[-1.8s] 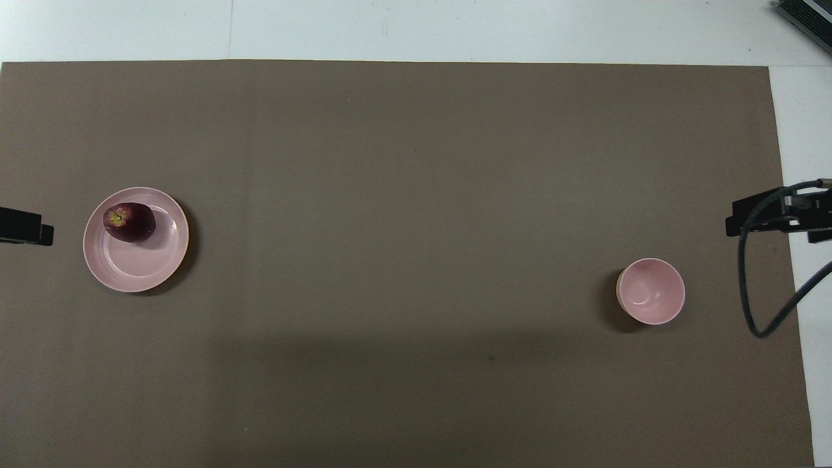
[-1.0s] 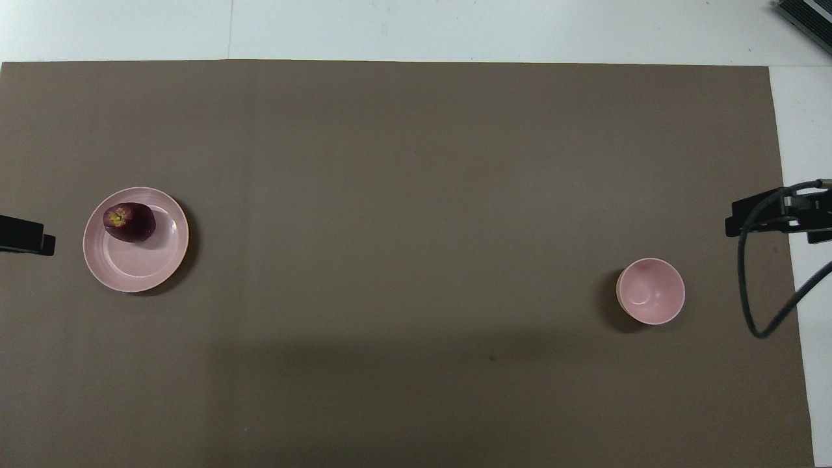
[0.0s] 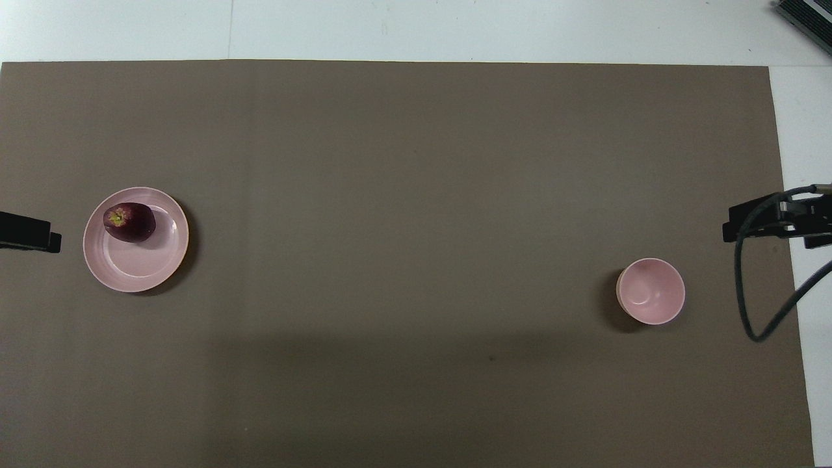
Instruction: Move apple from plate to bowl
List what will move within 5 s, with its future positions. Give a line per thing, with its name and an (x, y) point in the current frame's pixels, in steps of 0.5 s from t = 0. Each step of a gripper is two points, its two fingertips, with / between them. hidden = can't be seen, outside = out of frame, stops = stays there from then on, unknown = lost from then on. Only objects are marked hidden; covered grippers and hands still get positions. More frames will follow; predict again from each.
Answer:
robot's left gripper: (50, 243)/outside (31, 238)/outside (21, 220)/outside (53, 232)/outside (97, 208)/(41, 211) (140, 221)/(91, 223) (146, 224)/(99, 226) (146, 219)/(99, 221) (149, 217)/(101, 219) (145, 217)/(110, 219) (149, 213)/(114, 214)
robot's right gripper: (806, 239)/(729, 233) (806, 245)/(729, 239) (804, 248)/(727, 242) (799, 262)/(723, 256) stops

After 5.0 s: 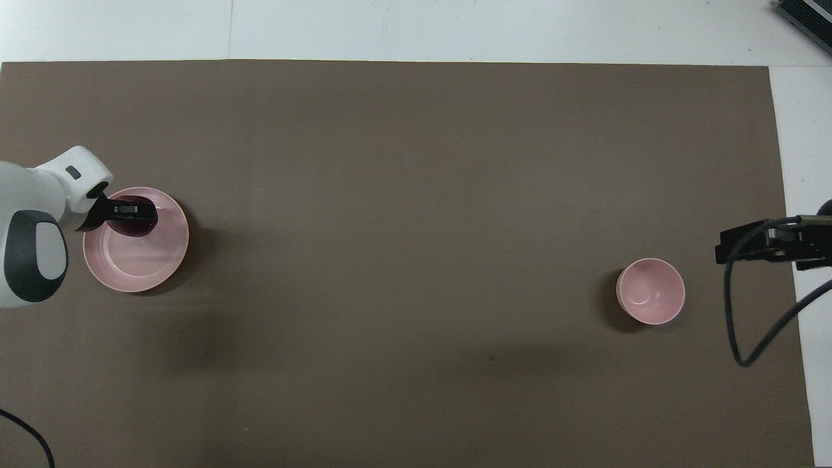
dark red apple: (131, 216) (121, 216) (163, 217) (210, 210) (237, 204) (290, 226) (339, 240) (364, 243) (377, 257) (381, 264) (380, 265)
robot's left gripper: (148, 212)/(114, 213) (135, 210)/(99, 211) (175, 212)/(147, 218) (223, 205)/(206, 213) (238, 183)/(233, 195) (306, 222)/(295, 227) (357, 229)/(338, 229) (373, 237)/(352, 235) (389, 252)/(367, 250) (392, 261)/(370, 259) (390, 261)/(368, 258)
robot's right gripper: (797, 261)/(722, 255) (793, 262)/(718, 256) (726, 268)/(660, 263) (600, 273)/(545, 251) (526, 286)/(488, 237) (444, 278)/(430, 214) (410, 285)/(404, 217) (397, 292)/(397, 224) (395, 295)/(395, 227) (389, 300)/(386, 235) (384, 295)/(381, 245)

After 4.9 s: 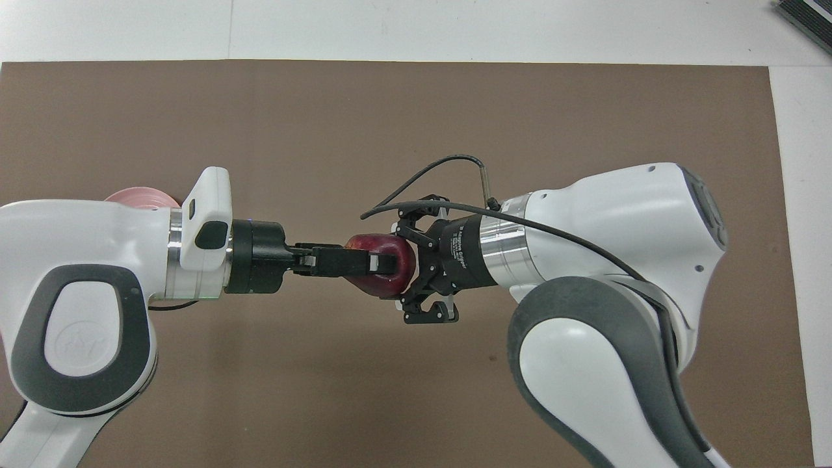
dark red apple: (380, 265) (383, 262) (397, 262) (451, 270) (520, 270) (605, 265) (654, 280) (654, 292) (661, 288) (670, 279) hidden
small pink bowl: hidden hidden hidden hidden hidden hidden (650, 291) (650, 291) (656, 288) (666, 281) (682, 288)
robot's left gripper: (390, 260)/(368, 258) (390, 261)/(367, 260) (367, 264)/(335, 263) (259, 256)/(211, 252) (139, 254)/(67, 248) (90, 227)/(14, 226) (77, 235)/outside (75, 235)/outside (68, 234)/outside (74, 232)/outside (50, 222)/outside
robot's right gripper: (384, 295)/(381, 245) (383, 296)/(380, 246) (390, 290)/(387, 240) (466, 294)/(451, 250) (539, 280)/(512, 246) (630, 262)/(593, 241) (676, 276)/(640, 260) (671, 288)/(638, 273) (685, 292)/(639, 273) (692, 282)/(644, 263) (690, 291)/(642, 272)

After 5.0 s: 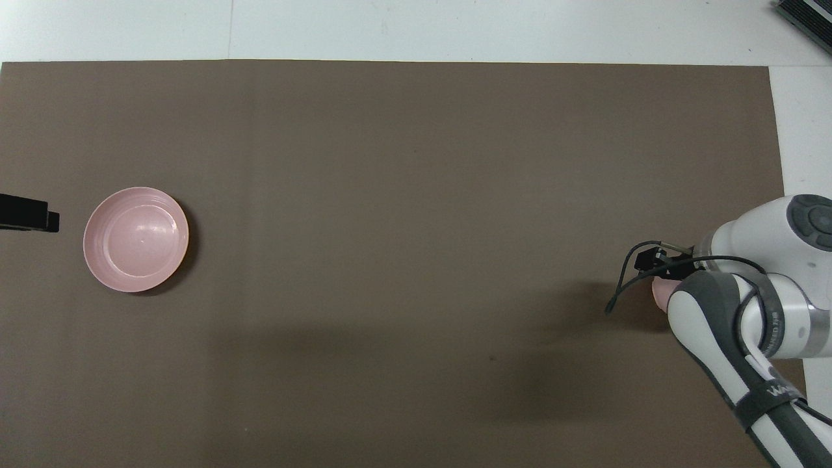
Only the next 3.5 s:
small pink bowl: (682, 289) (672, 290) (660, 290) stops
robot's right gripper: (690, 291)/(642, 273) (662, 293)/(615, 273) (645, 296)/(598, 275) (665, 270)/(612, 261) (723, 223)/(659, 220) (789, 235)/(716, 229) (802, 236)/(726, 230) (802, 250)/(726, 244)

